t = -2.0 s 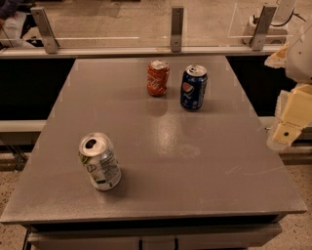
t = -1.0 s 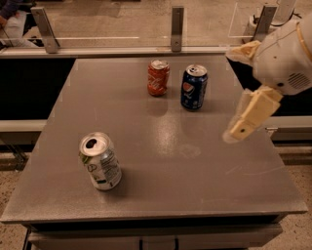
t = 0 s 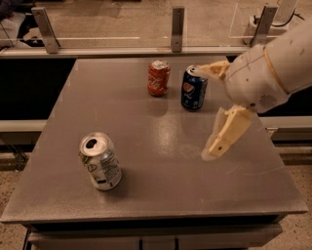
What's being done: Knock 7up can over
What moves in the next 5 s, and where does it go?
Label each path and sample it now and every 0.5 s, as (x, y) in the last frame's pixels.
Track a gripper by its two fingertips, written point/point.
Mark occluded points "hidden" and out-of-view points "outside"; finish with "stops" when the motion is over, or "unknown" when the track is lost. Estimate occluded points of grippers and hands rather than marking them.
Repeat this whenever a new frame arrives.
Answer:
silver and green 7up can: (100, 161) (100, 161) (100, 161) (100, 161) (100, 161) (100, 161) (100, 161) (97, 164) (94, 167) (92, 169) (91, 169)
robot gripper with cream fingers: (194, 71)/(205, 157) (174, 100)/(174, 193) (155, 112)/(142, 213) (128, 107)/(96, 206) (119, 115)/(81, 215) (118, 123)/(79, 223) (115, 123)/(78, 224) (106, 131)/(76, 211) (97, 139)/(74, 198) (90, 145)/(73, 190) (88, 146)/(72, 189)

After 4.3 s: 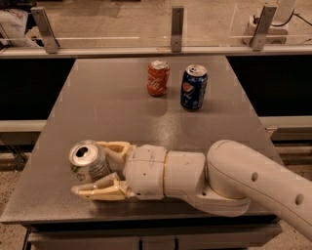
silver and green 7up can: (93, 168) (91, 169) (90, 169) (88, 162) (88, 139) (100, 116) (123, 106) (126, 124) (127, 130) (123, 130) (112, 130)
robot gripper with cream fingers: (91, 145)/(73, 190) (89, 146)/(72, 189) (87, 146)/(71, 188) (86, 140)/(72, 181) (85, 122)/(76, 159) (96, 99)/(89, 135) (115, 93)/(114, 125) (124, 110)/(121, 142) (126, 116)/(122, 147) (121, 116)/(118, 147) (110, 117)/(107, 147)

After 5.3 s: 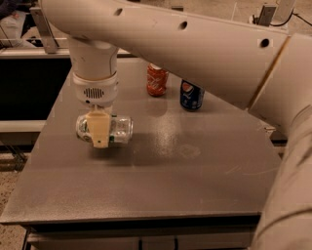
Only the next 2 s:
robot gripper with cream fingers: (102, 117)/(100, 147) (100, 109)/(97, 152) (99, 101)/(94, 157) (106, 90)/(101, 150) (112, 79)/(109, 143)

